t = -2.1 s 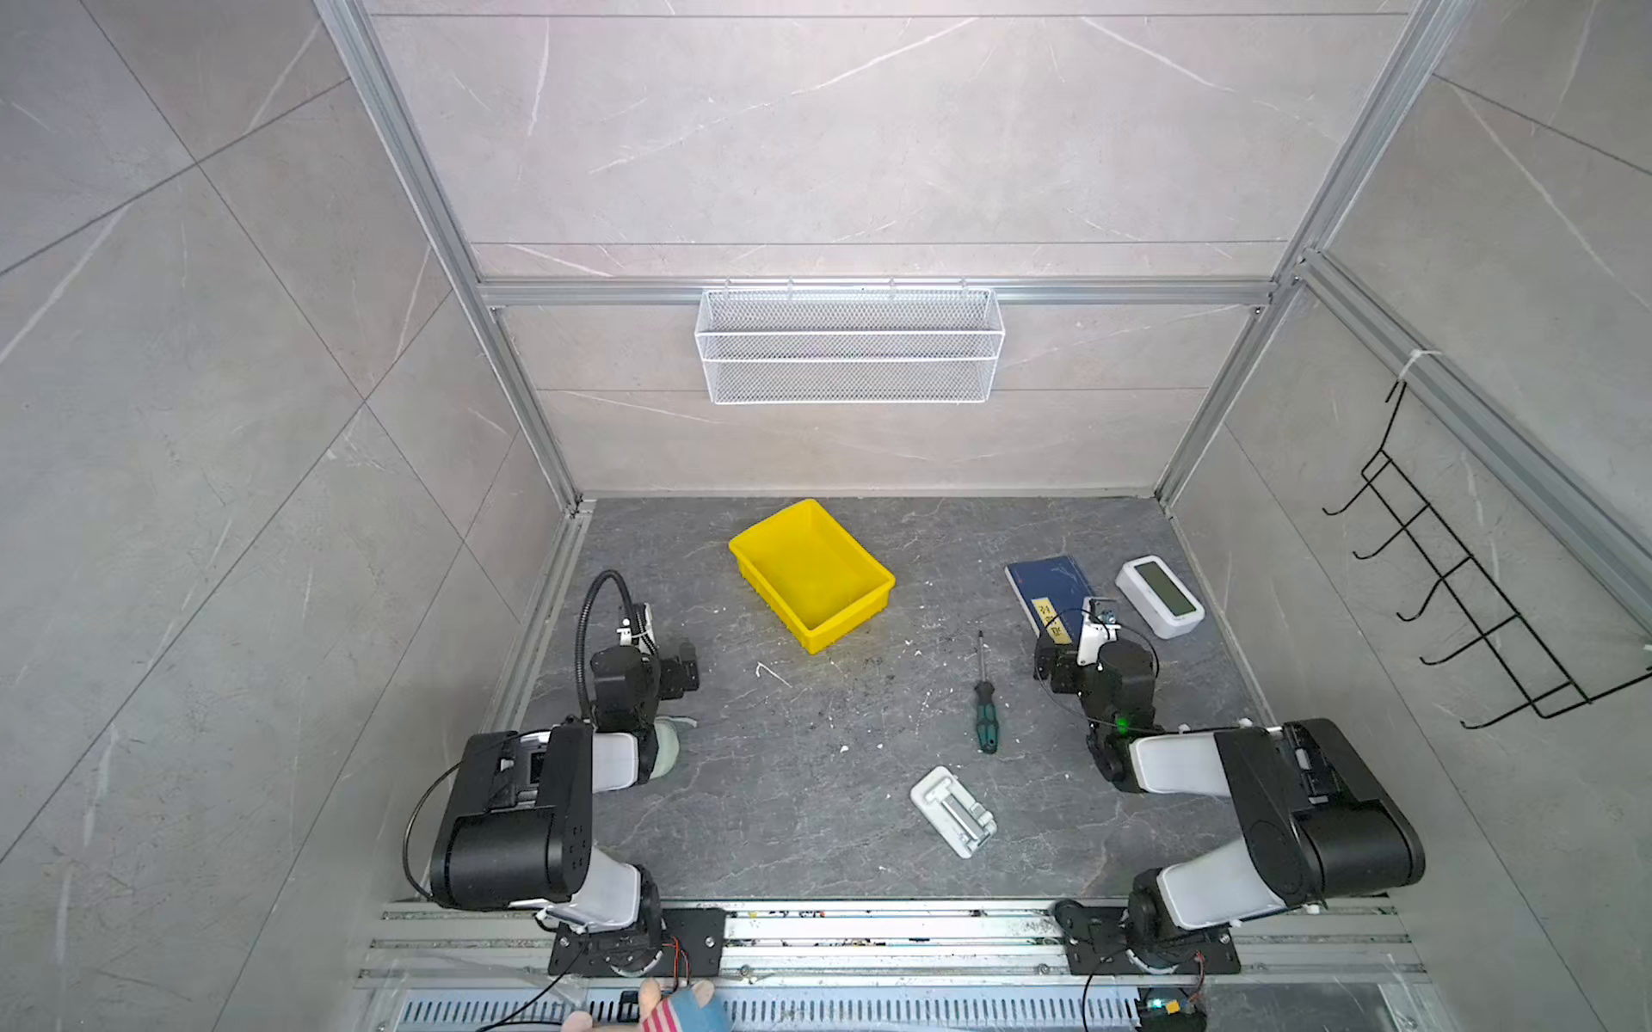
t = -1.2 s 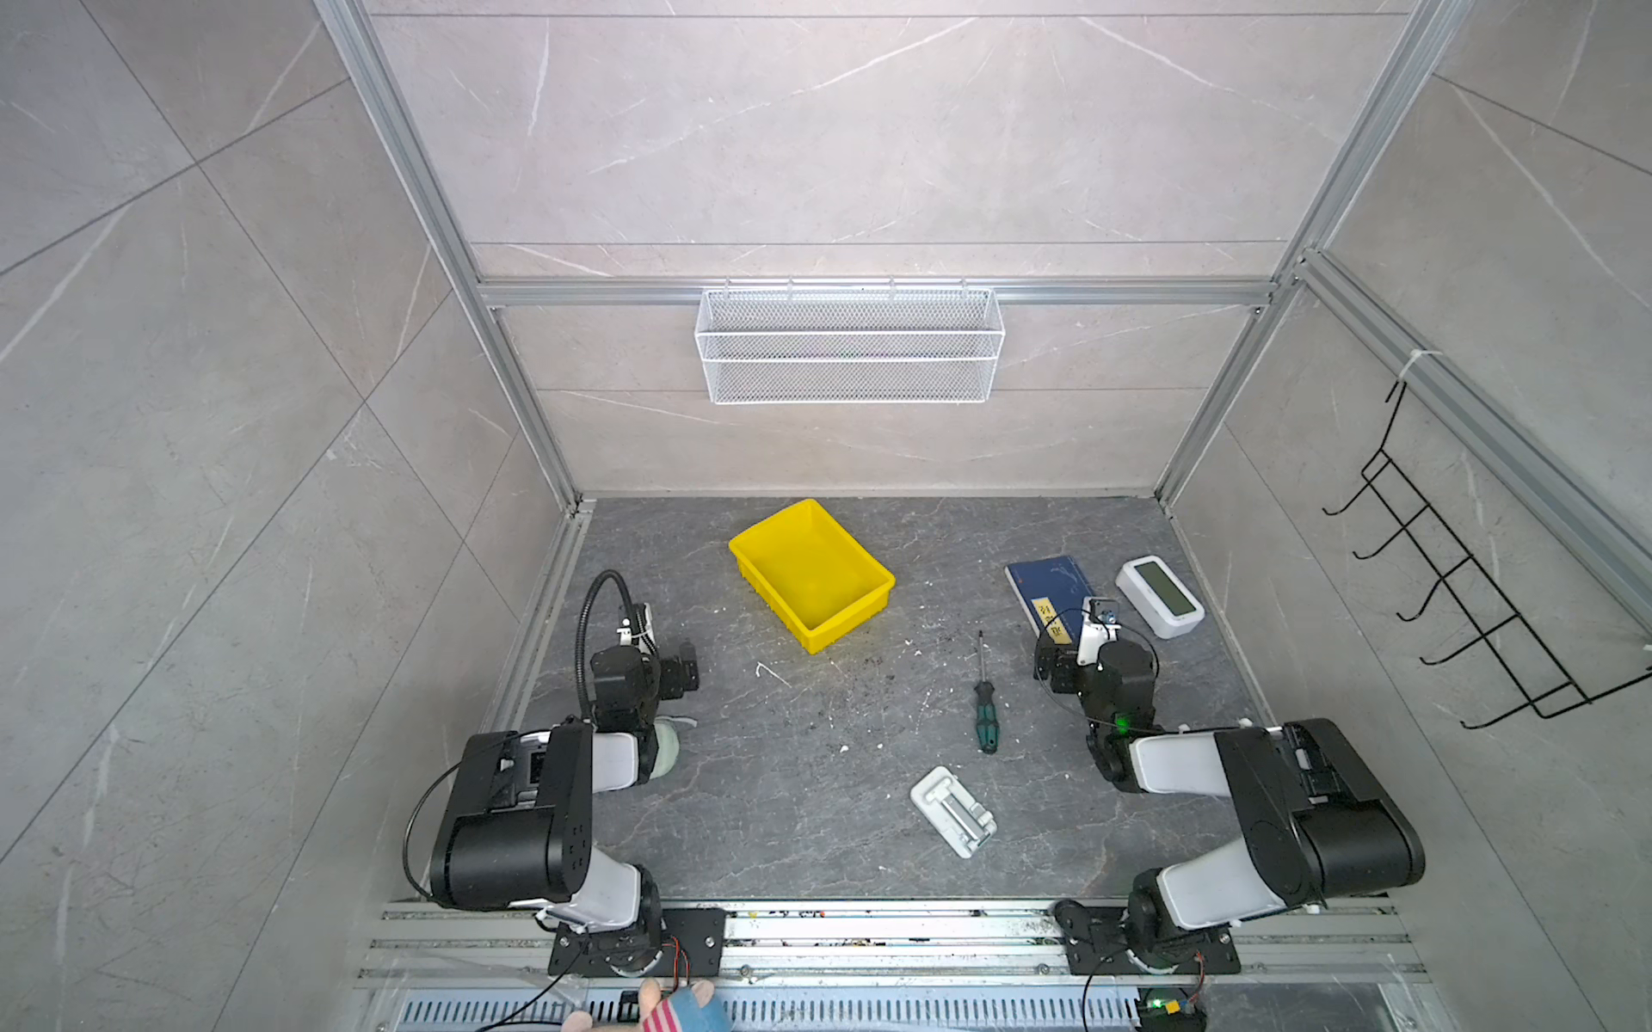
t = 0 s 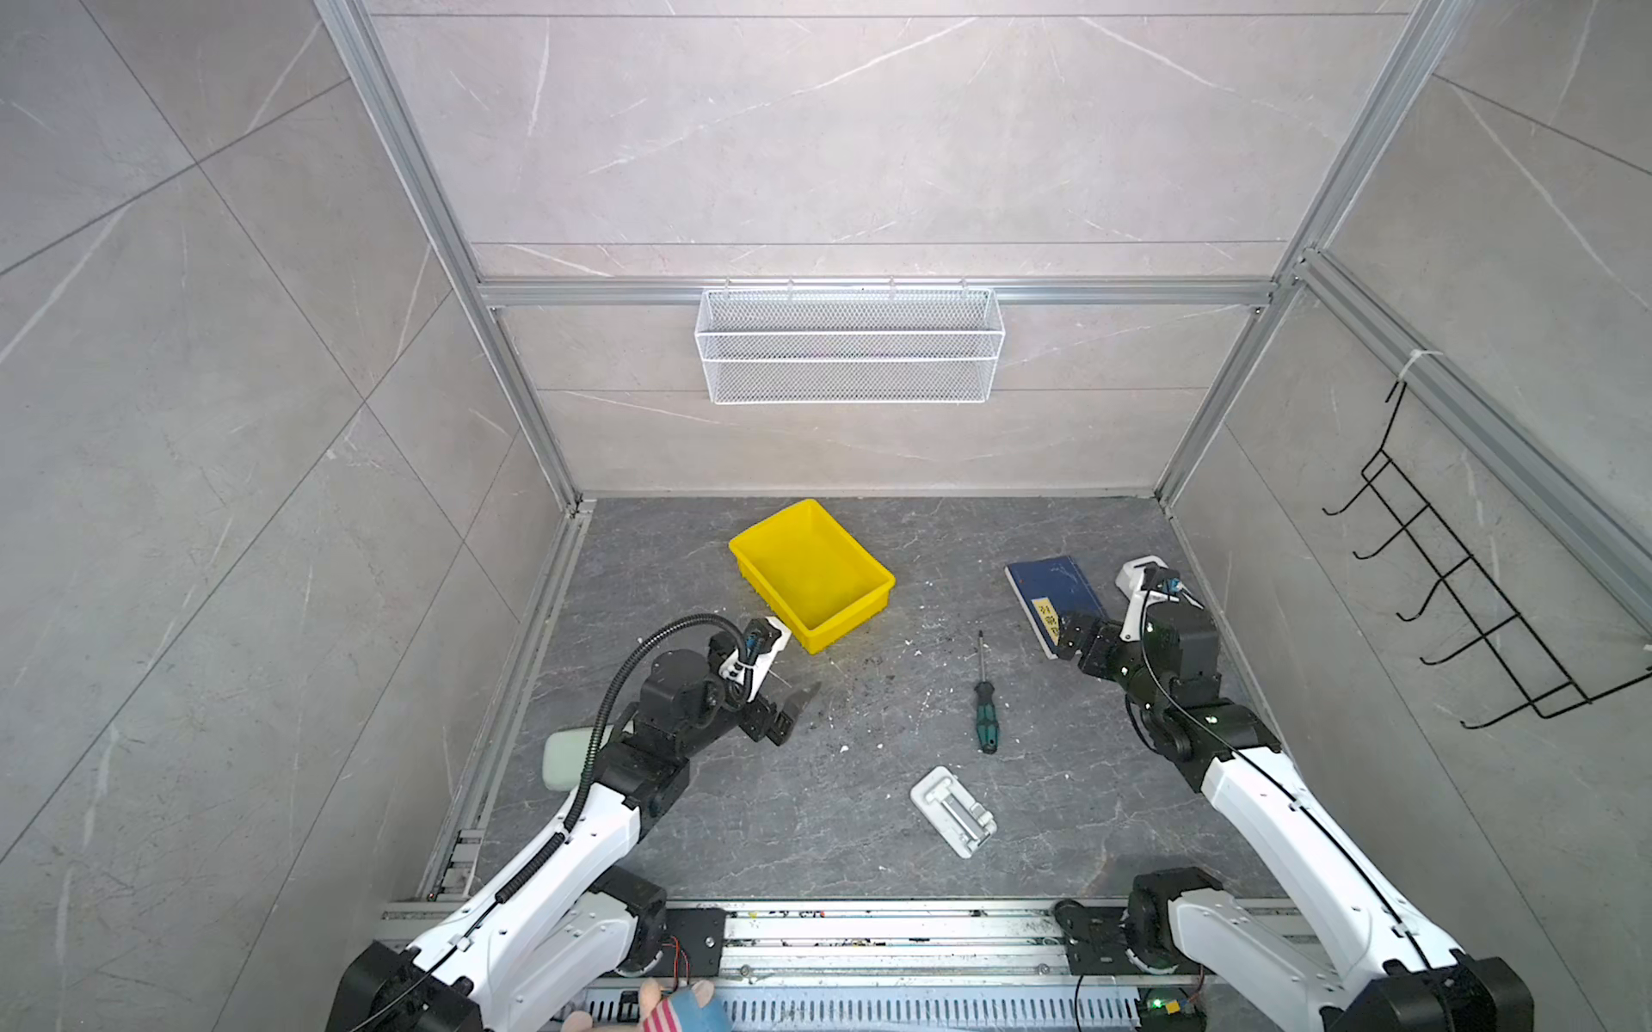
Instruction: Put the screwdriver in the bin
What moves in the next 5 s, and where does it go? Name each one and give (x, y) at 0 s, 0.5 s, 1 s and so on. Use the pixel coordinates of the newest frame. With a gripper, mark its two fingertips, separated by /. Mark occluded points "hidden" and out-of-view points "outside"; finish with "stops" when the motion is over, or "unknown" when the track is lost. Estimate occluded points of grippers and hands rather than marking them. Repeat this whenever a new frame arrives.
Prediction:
green-handled screwdriver: (986, 694) (986, 694) (986, 694) (986, 694) (985, 695) (986, 692) (995, 674) (997, 647) (991, 614) (945, 596) (874, 567)
left gripper: (772, 663)/(816, 689) (806, 692)/(841, 729) (817, 705)/(847, 744) (818, 707)/(849, 746) (818, 707)/(849, 746) (818, 706)/(849, 745) (819, 701)/(851, 740) (820, 691)/(853, 730) (816, 689)/(849, 728) (798, 673)/(840, 706) (770, 664)/(817, 688)
right gripper: (1069, 614)/(1128, 617) (1023, 639)/(1082, 641) (974, 669)/(1030, 673) (955, 694)/(1007, 699) (968, 707)/(998, 708) (976, 705)/(997, 705) (985, 688)/(1005, 688) (987, 663)/(1008, 663) (981, 632)/(1001, 632) (938, 615)/(958, 612) (871, 588)/(889, 582)

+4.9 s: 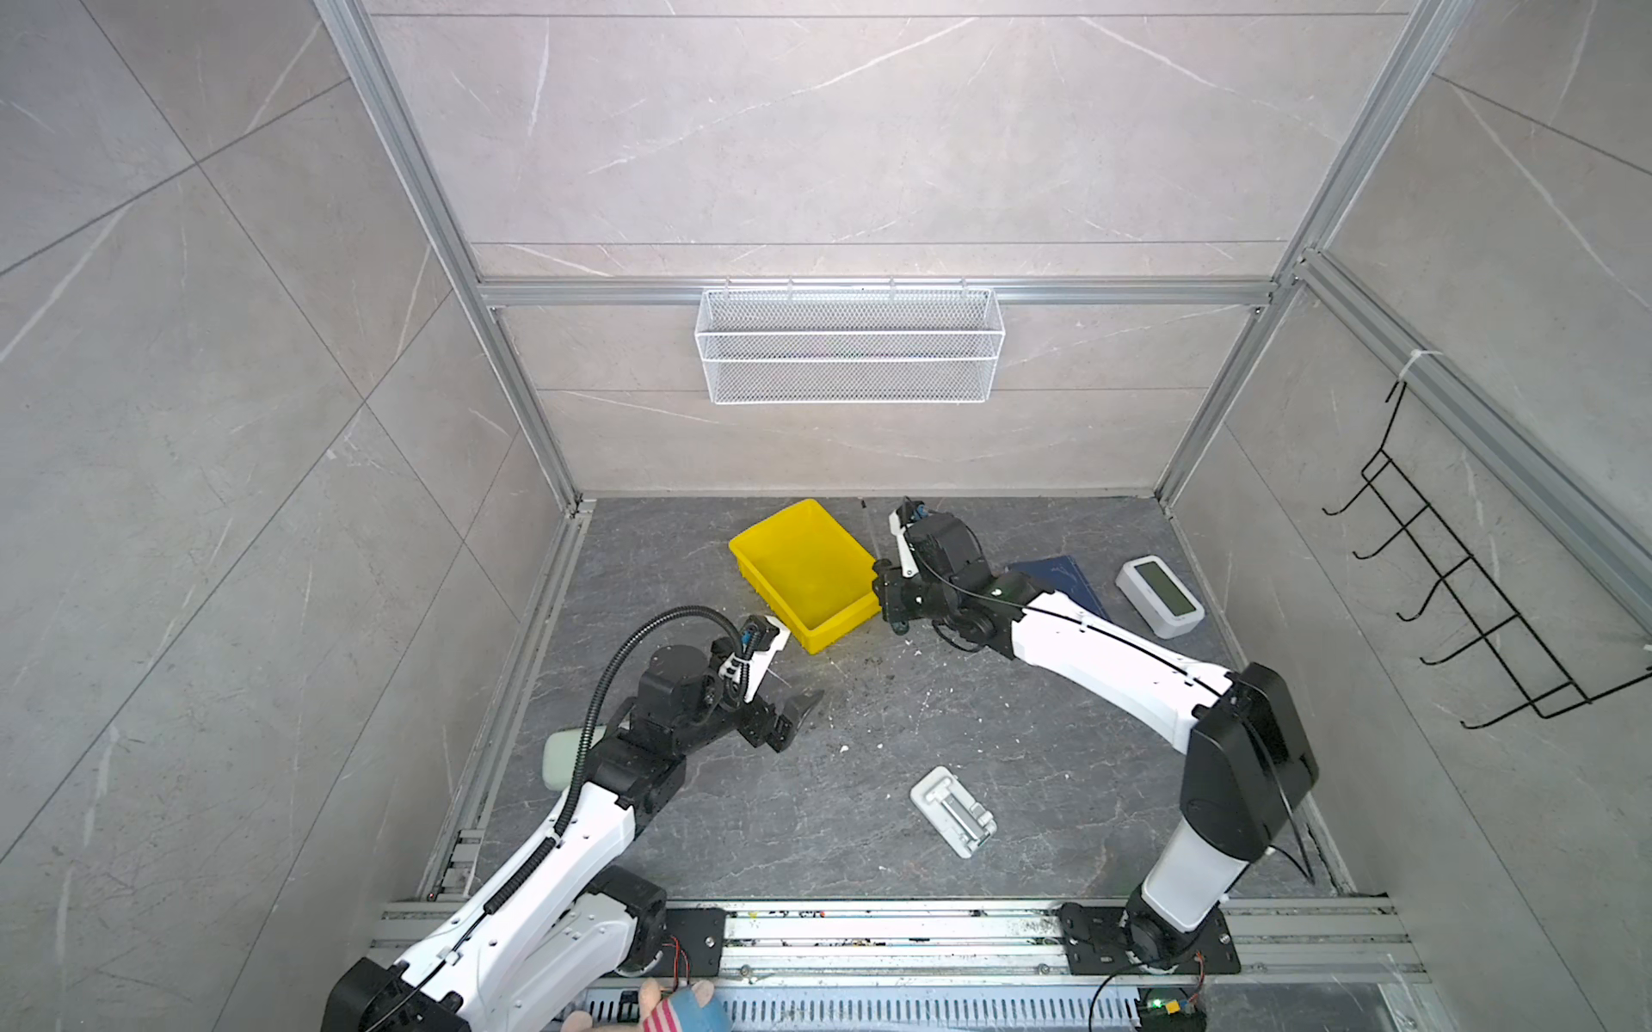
green-handled screwdriver: (883, 570) (837, 555) (806, 557) (796, 571) (795, 583) stops
left gripper: (774, 666)/(821, 691) (752, 656)/(802, 675) (742, 654)/(794, 668) (741, 660)/(792, 675) (741, 660)/(792, 676) (739, 660)/(791, 676) (723, 656)/(775, 668) (655, 658)/(709, 659) (636, 660)/(691, 660) (639, 656)/(691, 656) (633, 646)/(685, 646)
right gripper: (880, 591)/(898, 586) (834, 574)/(852, 567) (805, 575)/(823, 568) (796, 587)/(814, 579) (788, 590)/(818, 577) (795, 582)/(835, 566) (870, 592)/(918, 583) (997, 614)/(1050, 613) (1034, 641)/(1087, 641) stops

